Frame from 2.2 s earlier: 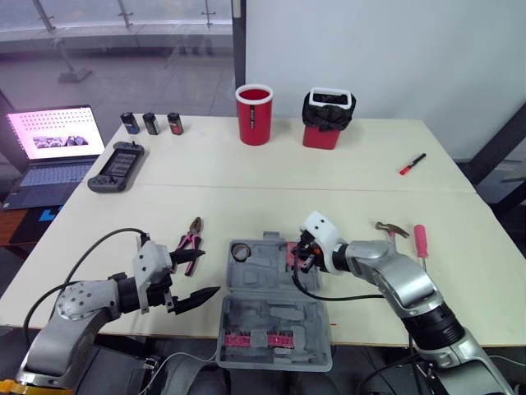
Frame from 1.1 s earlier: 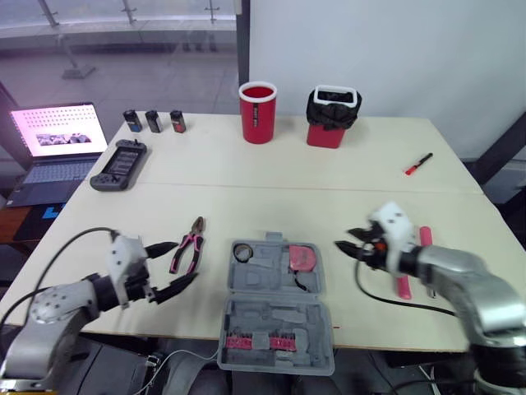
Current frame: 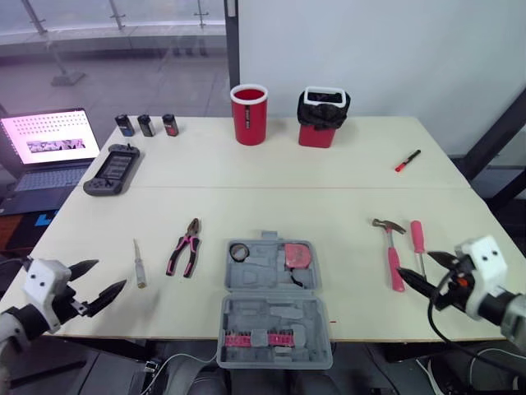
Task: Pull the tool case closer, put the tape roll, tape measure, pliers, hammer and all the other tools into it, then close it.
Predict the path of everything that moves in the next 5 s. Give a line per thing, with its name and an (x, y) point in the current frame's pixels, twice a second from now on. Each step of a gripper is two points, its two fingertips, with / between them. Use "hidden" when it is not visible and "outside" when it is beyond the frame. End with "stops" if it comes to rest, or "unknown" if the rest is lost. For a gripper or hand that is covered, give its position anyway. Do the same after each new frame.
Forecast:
pink and black pliers: (187, 247) (187, 247) (187, 247) (189, 246) (192, 245) (194, 243) (178, 231) (210, 234) (228, 233) (231, 233) (233, 236)
left gripper: (99, 261)/(127, 280) (120, 258)/(154, 262) (159, 249)/(191, 247) (179, 249)/(205, 249) (184, 249)/(203, 250) (186, 247)/(204, 247) (174, 229)/(188, 239) (207, 227)/(210, 249) (228, 226)/(225, 247) stops
right gripper: (427, 253)/(397, 269) (325, 210)/(303, 239) (299, 225)/(285, 261) (289, 230)/(278, 267) (291, 230)/(279, 266) (293, 231)/(281, 266) (295, 221)/(282, 257) (262, 231)/(257, 254) (247, 235)/(248, 259) (246, 231)/(247, 249) (248, 234)/(249, 244)

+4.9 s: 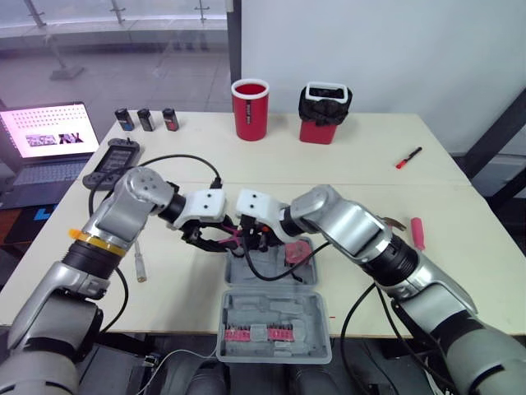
pink and black pliers: (233, 235) (235, 238) (260, 258) (260, 263) (265, 267) (265, 269) (264, 269) stops
left gripper: (233, 227)/(228, 250) (222, 208)/(224, 248) (191, 225)/(199, 261) (186, 234)/(193, 272) (187, 233)/(194, 272) (190, 232)/(198, 270) (193, 230)/(201, 267) (193, 229)/(202, 265) (192, 227)/(201, 263) (192, 231)/(202, 267) (192, 235)/(202, 271)
right gripper: (247, 234)/(248, 244) (251, 236)/(251, 246) (279, 256)/(280, 266) (278, 259)/(279, 269) (282, 263)/(283, 272) (282, 263)/(283, 273) (279, 263)/(281, 273) (274, 253)/(276, 264) (267, 241)/(270, 253) (264, 252)/(267, 261) (261, 264)/(263, 269)

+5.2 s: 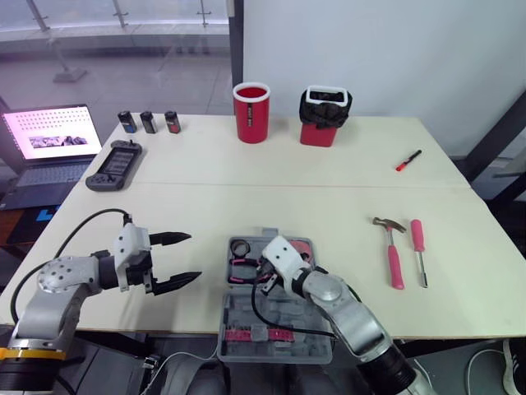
pink and black pliers: (263, 272) (265, 278) (266, 281) (264, 279) (263, 278) (263, 278) (263, 278) (263, 278) (263, 277) (264, 270) (264, 255)
grey tool case: (274, 300) (275, 305) (275, 309) (275, 307) (274, 305) (274, 305) (274, 305) (274, 305) (274, 304) (274, 295) (273, 278)
pink tape measure: (299, 256) (299, 256) (299, 256) (299, 256) (299, 256) (299, 256) (299, 256) (299, 256) (299, 256) (299, 251) (297, 238)
black tape roll: (240, 251) (240, 251) (240, 251) (240, 251) (240, 251) (240, 251) (240, 251) (240, 251) (240, 251) (241, 246) (242, 234)
left gripper: (192, 236)/(202, 272) (192, 235)/(202, 271) (192, 235)/(202, 271) (171, 242)/(185, 276) (112, 265)/(133, 293) (72, 278)/(97, 303) (115, 272)/(134, 302) (184, 282)/(192, 304) (214, 298)/(215, 301) (227, 287)/(227, 290) (231, 269)/(231, 272)
right gripper: (260, 268)/(261, 272) (260, 274)/(261, 279) (261, 275)/(263, 279) (312, 262)/(313, 267) (419, 255)/(405, 264) (467, 261)/(433, 276) (430, 256)/(401, 275) (361, 267)/(347, 282) (324, 288)/(323, 292) (314, 282)/(313, 286) (310, 265)/(309, 269)

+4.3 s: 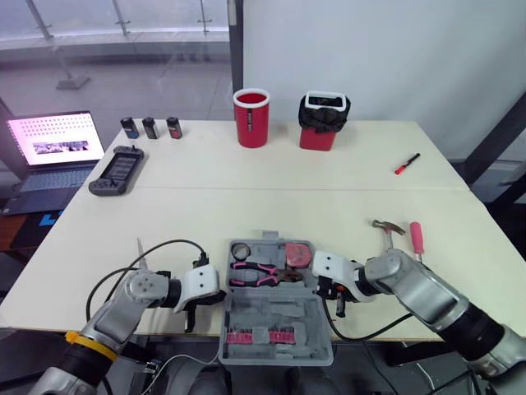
pink and black pliers: (264, 276) (264, 261) (264, 246) (268, 242) (270, 243) (270, 243) (265, 244) stops
grey tool case: (275, 302) (273, 285) (272, 268) (276, 263) stops
pink tape measure: (299, 256) (298, 243) (296, 231) (299, 227) (301, 228) (301, 228) (296, 225) stops
black tape roll: (240, 251) (242, 239) (243, 226) (247, 223) (248, 224) (248, 224) (242, 224) stops
left gripper: (225, 294)/(225, 297) (230, 276)/(230, 279) (234, 258)/(234, 261) (239, 253)/(239, 255) (242, 254)/(242, 257) (242, 254)/(242, 257) (156, 258)/(156, 261) (66, 276)/(89, 304) (87, 269)/(117, 285) (118, 259)/(145, 251) (122, 260)/(150, 255)
right gripper: (316, 289)/(315, 293) (312, 272)/(311, 276) (307, 255)/(307, 259) (309, 250)/(308, 253) (312, 251)/(311, 254) (312, 251)/(311, 254) (382, 244)/(376, 254) (464, 270)/(437, 293) (415, 229)/(390, 257) (299, 234)/(289, 276) (294, 232)/(285, 274)

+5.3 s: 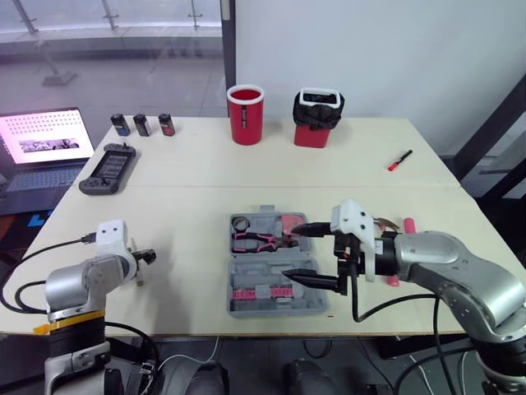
clear tester screwdriver: (136, 263) (136, 263) (153, 239) (221, 243) (254, 257) (268, 262) stops
left gripper: (125, 260)/(154, 257) (133, 264)/(145, 264) (152, 246)/(161, 249) (226, 241)/(228, 245) (254, 254)/(253, 258) (268, 260)/(268, 264) (271, 260)/(270, 266) (273, 253)/(272, 268) (270, 243)/(269, 252) (269, 246)/(268, 251) (265, 240)/(264, 244)
right gripper: (290, 230)/(282, 272) (293, 227)/(284, 268) (299, 225)/(286, 263) (309, 228)/(293, 263) (317, 234)/(301, 269) (321, 233)/(303, 267) (321, 235)/(303, 268) (321, 235)/(303, 268) (322, 234)/(304, 267) (322, 235)/(305, 269) (328, 235)/(310, 268)

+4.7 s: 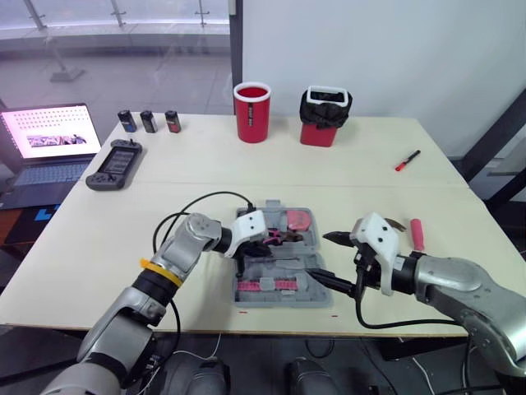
pink-handled hammer: (394, 253) (394, 253) (394, 253) (394, 253) (394, 253) (392, 252) (386, 249) (386, 249) (377, 255) (353, 279) (354, 278)
left gripper: (270, 251)/(269, 255) (262, 233)/(261, 236) (254, 215)/(253, 218) (246, 197)/(245, 199) (129, 260)/(138, 274) (110, 264)/(127, 293) (184, 255)/(197, 291) (229, 241)/(244, 284) (228, 239)/(244, 279) (225, 239)/(240, 278) (224, 239)/(239, 278)
right gripper: (322, 236)/(305, 270) (332, 234)/(313, 266) (342, 232)/(322, 263) (352, 230)/(330, 259) (442, 264)/(412, 286) (454, 264)/(423, 284) (403, 243)/(372, 252) (394, 233)/(367, 235) (378, 237)/(365, 237) (356, 260)/(342, 261) (371, 253)/(349, 257)

